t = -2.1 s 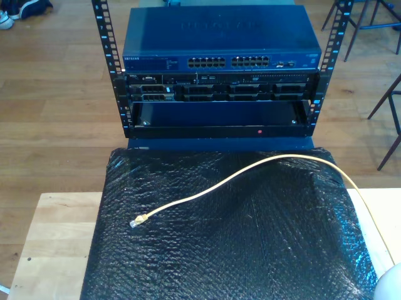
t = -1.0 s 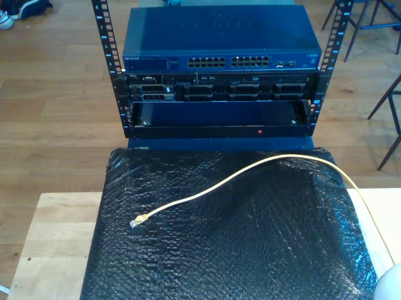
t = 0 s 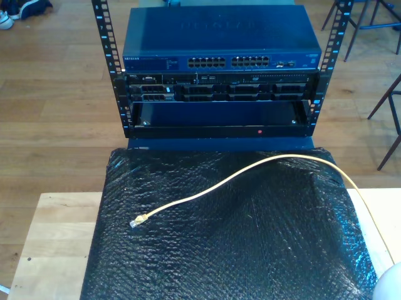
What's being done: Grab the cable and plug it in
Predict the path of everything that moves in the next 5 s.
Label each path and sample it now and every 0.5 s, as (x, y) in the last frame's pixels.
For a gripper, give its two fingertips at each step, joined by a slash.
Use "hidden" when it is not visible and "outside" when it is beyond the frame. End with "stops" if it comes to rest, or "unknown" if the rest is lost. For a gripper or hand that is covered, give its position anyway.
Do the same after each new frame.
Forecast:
robot's left gripper: outside outside outside outside outside outside (4, 297)/outside (16, 289)/outside (25, 280)/outside (39, 270)/outside (43, 262)/outside
robot's right gripper: outside outside outside outside outside outside outside (400, 141)/(384, 104) (333, 132)/(321, 97) (297, 131)/(285, 96) (262, 137)/(248, 102)

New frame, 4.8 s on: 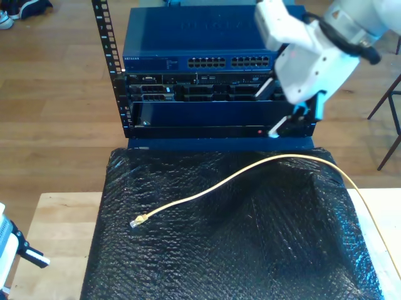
robot's left gripper: (41, 267)/outside (44, 260)/outside (42, 258)/outside (43, 261)/outside (44, 263)/outside stops
robot's right gripper: (279, 133)/(266, 98) (237, 144)/(222, 108) (204, 165)/(188, 131) (180, 182)/(163, 151) (164, 202)/(145, 173) (161, 223)/(142, 193) (158, 228)/(140, 198) (158, 230)/(143, 203) (157, 224)/(145, 204) (155, 222)/(143, 201) (155, 221)/(142, 200)

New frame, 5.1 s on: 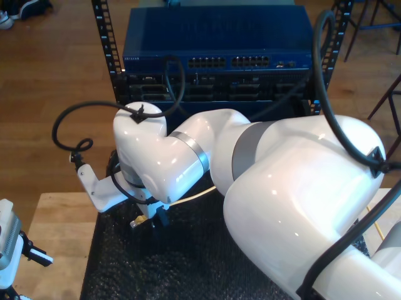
yellow ethernet cable: (269, 159) (269, 159) (269, 159) (269, 159) (269, 159) (269, 159) (276, 158) (288, 156) (300, 153) (320, 157) (328, 166)
robot's left gripper: (45, 264)/outside (46, 264)/outside (46, 264)/outside (46, 264)/outside (46, 264)/outside (46, 264)/outside (46, 264)/outside (46, 261)/outside (65, 240)/(58, 281) (112, 205)/(106, 244) (167, 178)/(163, 216)
robot's right gripper: (160, 218)/(147, 197) (160, 219)/(147, 197) (158, 227)/(146, 208) (156, 224)/(146, 209) (155, 221)/(147, 209) (154, 219)/(149, 211) (153, 218)/(150, 214) (162, 194)/(160, 189) (195, 177)/(193, 171) (228, 163)/(227, 157) (264, 147)/(263, 141)

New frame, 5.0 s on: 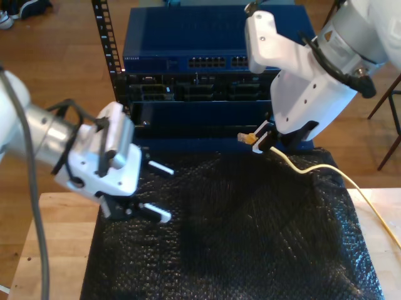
yellow ethernet cable: (328, 166) (328, 168) (330, 167) (328, 168) (328, 169) (327, 173) (325, 174) (322, 174) stops
robot's left gripper: (167, 178)/(163, 216) (202, 171)/(200, 209) (222, 151)/(222, 189) (231, 127)/(232, 166) (224, 109)/(226, 148) (236, 88)/(239, 128) (239, 94)/(241, 134) (241, 101)/(241, 140) (242, 108)/(241, 143) (242, 115)/(241, 144) (243, 121)/(242, 145)
robot's right gripper: (264, 147)/(263, 141) (279, 127)/(279, 120) (289, 121)/(289, 115) (284, 123)/(284, 116) (281, 130)/(281, 124) (277, 139)/(277, 133) (272, 141)/(272, 134) (265, 141)/(265, 135) stops

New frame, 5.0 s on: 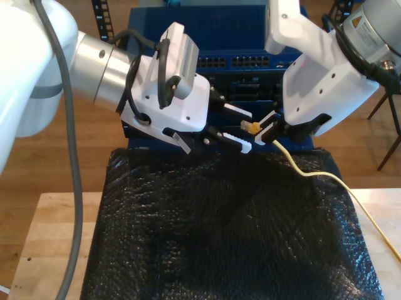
robot's left gripper: (243, 121)/(242, 145) (244, 124)/(243, 142) (244, 125)/(244, 141) (244, 126)/(244, 139) (244, 130)/(244, 138) (244, 134)/(244, 140) (238, 119)/(238, 124) (230, 117)/(231, 121) (228, 115)/(228, 118) (234, 121)/(233, 124) (228, 121)/(227, 122)
robot's right gripper: (266, 138)/(266, 132) (266, 139)/(266, 132) (266, 139)/(266, 132) (266, 139)/(266, 133) (265, 139)/(266, 133) (266, 145)/(266, 134) (281, 136)/(281, 99) (298, 118)/(294, 68) (296, 111)/(293, 60) (307, 117)/(300, 57) (291, 118)/(285, 52)

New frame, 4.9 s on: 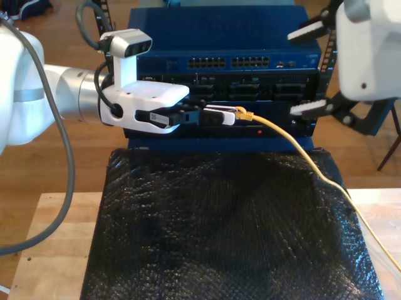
yellow ethernet cable: (320, 174) (317, 174) (315, 174) (315, 172) (314, 172) (313, 172) stops
robot's left gripper: (229, 119)/(228, 121) (220, 121)/(218, 122) (219, 118)/(216, 118) (217, 115)/(214, 115) (216, 113)/(212, 113) (215, 116)/(211, 116) (213, 113)/(209, 113) stops
robot's right gripper: (302, 110)/(298, 45) (285, 120)/(279, 54) (269, 127)/(263, 62) (252, 140)/(243, 76) (249, 136)/(242, 79) (242, 138)/(235, 83) (235, 132)/(229, 83) (236, 125)/(231, 78) (235, 118)/(232, 79) (228, 119)/(225, 87) (228, 118)/(225, 89)

